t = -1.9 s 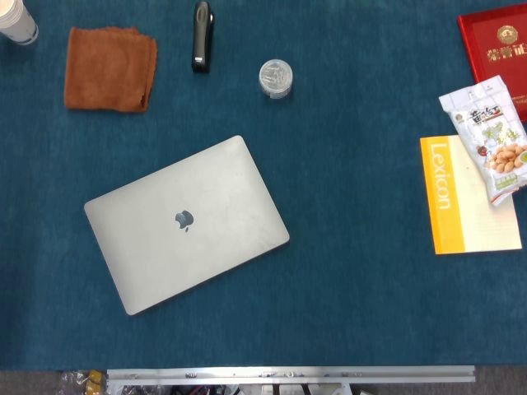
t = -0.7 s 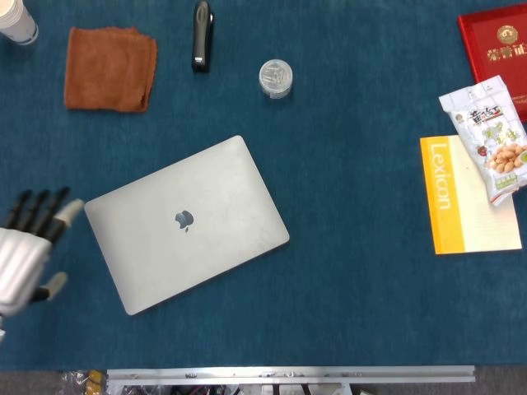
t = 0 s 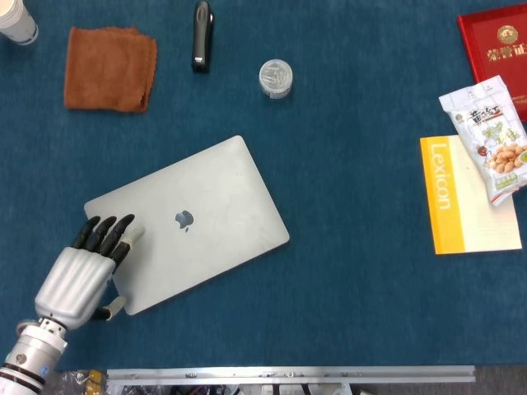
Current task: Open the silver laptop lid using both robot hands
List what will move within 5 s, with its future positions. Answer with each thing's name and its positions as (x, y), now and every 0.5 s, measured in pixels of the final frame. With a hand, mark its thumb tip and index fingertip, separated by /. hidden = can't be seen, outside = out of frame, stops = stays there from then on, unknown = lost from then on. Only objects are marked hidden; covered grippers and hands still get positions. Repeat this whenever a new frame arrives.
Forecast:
silver laptop: (187, 224) (187, 224) (187, 224) (187, 223) (187, 218) (188, 207) (190, 198) (193, 193) stops
left robot hand: (124, 299)/(142, 229) (136, 310)/(153, 240) (151, 309)/(168, 243) (152, 308)/(169, 241) (148, 300)/(166, 234) (141, 283)/(160, 218) (142, 269)/(163, 205) (145, 258)/(166, 195) (138, 242)/(137, 185) (123, 226)/(105, 178) (89, 226)/(108, 168)

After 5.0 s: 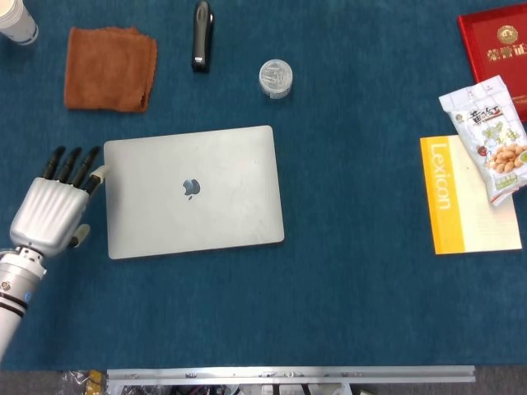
silver laptop: (194, 192) (194, 192) (194, 192) (194, 192) (194, 192) (194, 192) (194, 192) (202, 191) (216, 189) (224, 188) (224, 188)
left robot hand: (87, 226)/(108, 168) (100, 235)/(134, 176) (110, 235)/(147, 182) (111, 228)/(150, 175) (109, 217)/(147, 164) (101, 206)/(138, 152) (102, 203)/(138, 150) (112, 201)/(151, 151) (127, 200)/(168, 150) (122, 194)/(161, 140) (67, 198)/(87, 129)

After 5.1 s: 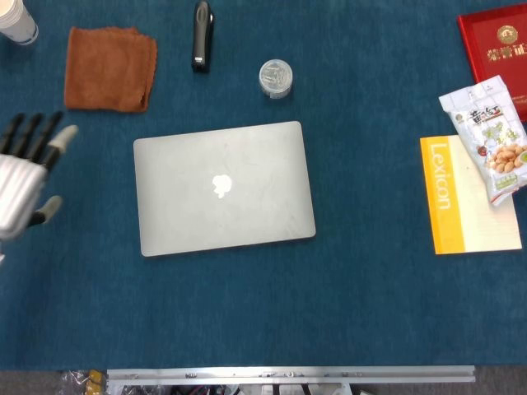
silver laptop: (224, 188) (224, 188) (224, 188) (224, 188) (224, 188) (224, 188) (224, 188) (224, 188) (223, 182) (221, 170) (218, 160)
left robot hand: (59, 198)/(77, 128) (6, 227)/(2, 150) (2, 240)/(1, 162) (5, 244)/(5, 165) (2, 244)/(2, 166) (3, 244)/(3, 166) outside outside outside outside outside
right robot hand: outside (441, 229)/(429, 144) (359, 248)/(325, 174) (296, 259)/(251, 194) (268, 253)/(221, 193) (243, 257)/(194, 197) (236, 250)/(190, 192) (230, 249)/(182, 192) (224, 241)/(180, 192) (219, 225)/(179, 182) (214, 208)/(172, 164)

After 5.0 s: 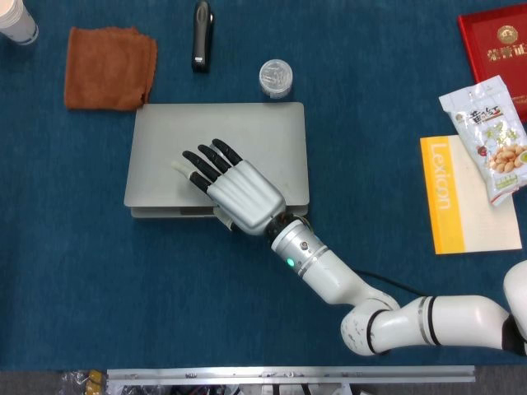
silver laptop: (218, 160) (217, 154) (216, 151) (216, 151) (216, 152) (216, 152) (216, 152) (216, 150) (216, 139) (216, 124) (216, 112)
left robot hand: outside (5, 258)/(14, 202) (43, 265)/(65, 208) (77, 261)/(110, 198) (100, 261)/(134, 201) (110, 264)/(148, 206) (113, 266)/(152, 208) (113, 267)/(152, 210) stops
right robot hand: (214, 208)/(172, 164) (209, 195)/(166, 149) (208, 187)/(164, 139) (209, 181)/(165, 132) (209, 178)/(165, 130) (209, 176)/(165, 127) (220, 162)/(176, 109) (240, 128)/(200, 69) (261, 81)/(227, 20) (267, 56)/(236, 0) (287, 27)/(260, 0)

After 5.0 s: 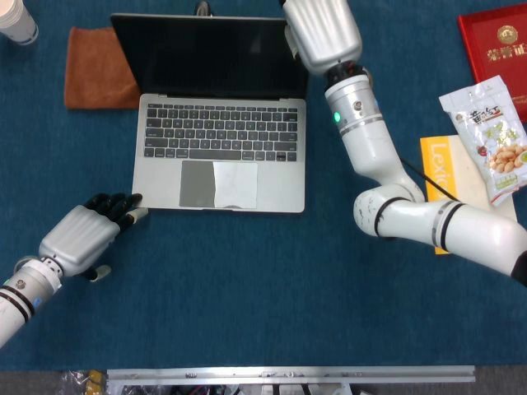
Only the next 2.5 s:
left robot hand: (110, 267)/(147, 210) (105, 263)/(142, 205) (70, 229)/(91, 162) (35, 202)/(40, 128) outside outside
right robot hand: (287, 27)/(260, 0) (284, 27)/(259, 0) (342, 51)/(320, 0) (419, 66)/(403, 0) outside outside

